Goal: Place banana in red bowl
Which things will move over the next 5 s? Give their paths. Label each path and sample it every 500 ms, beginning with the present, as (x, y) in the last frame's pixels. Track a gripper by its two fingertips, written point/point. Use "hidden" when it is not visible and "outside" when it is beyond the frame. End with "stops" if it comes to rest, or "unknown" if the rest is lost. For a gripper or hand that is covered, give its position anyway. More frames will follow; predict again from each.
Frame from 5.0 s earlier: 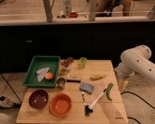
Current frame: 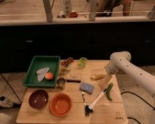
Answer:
robot's right gripper: (105, 84)/(104, 71) (104, 84)/(103, 71) (103, 85)/(103, 72) (103, 85)/(103, 73) (103, 85)/(102, 73) (103, 86)/(102, 73) stops

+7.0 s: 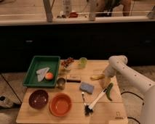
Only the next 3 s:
yellow banana: (98, 77) (97, 78) (97, 78) (96, 78) (96, 79) stops
robot's right gripper: (104, 87)/(102, 75) (102, 86)/(100, 77) (100, 81)/(100, 79) (101, 79)/(101, 78) (101, 79)/(101, 78) (101, 80)/(100, 79) (98, 81)/(98, 80)

